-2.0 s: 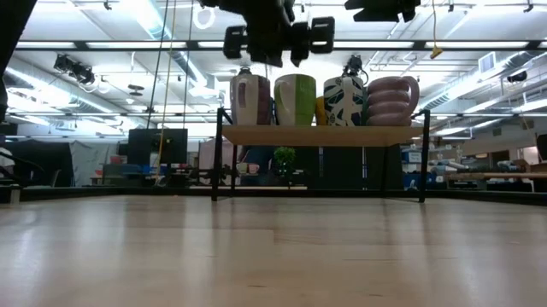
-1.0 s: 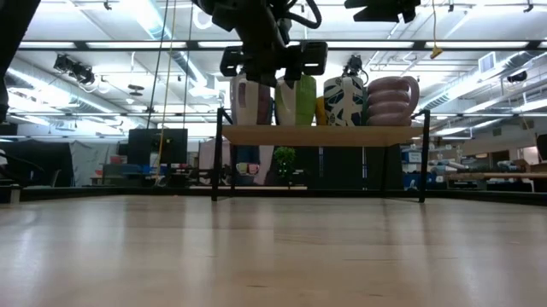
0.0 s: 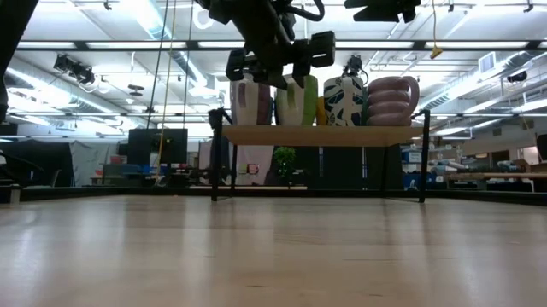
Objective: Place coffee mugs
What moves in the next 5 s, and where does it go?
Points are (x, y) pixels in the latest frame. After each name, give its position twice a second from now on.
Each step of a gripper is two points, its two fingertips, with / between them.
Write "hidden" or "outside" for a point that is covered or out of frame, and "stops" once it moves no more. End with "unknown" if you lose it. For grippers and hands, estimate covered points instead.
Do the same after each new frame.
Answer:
robot's left gripper: (288, 87)/(303, 85) (293, 87)/(308, 83) (297, 86)/(311, 84) (302, 88)/(317, 84) (302, 86)/(316, 83) (291, 78)/(304, 76) (294, 76)/(307, 73) (289, 61)/(302, 57) (307, 28)/(318, 18) (319, 20)/(328, 6) (318, 7)/outside
robot's right gripper: (344, 7)/(354, 20) (344, 7)/(354, 20) (344, 7)/(354, 20) (346, 4)/(356, 17) (346, 4)/(356, 17) (348, 3)/(358, 16) (349, 3)/(360, 16) (353, 1)/(364, 15) outside/(378, 14) outside/(394, 6) (397, 8)/(395, 28)

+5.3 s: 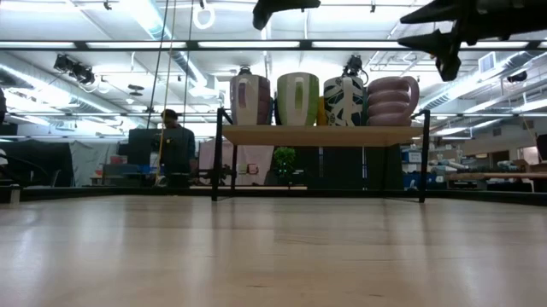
robot's left gripper: (320, 3)/outside (285, 14)/outside (232, 28)/(235, 11) (203, 43)/(204, 27) (179, 61)/(180, 45) (168, 75)/(168, 60) (159, 81)/(158, 66) (156, 98)/(158, 89) stops
robot's right gripper: (398, 22)/(396, 42) (413, 22)/(410, 42) (416, 41)/(413, 61) (415, 51)/(413, 71) stops

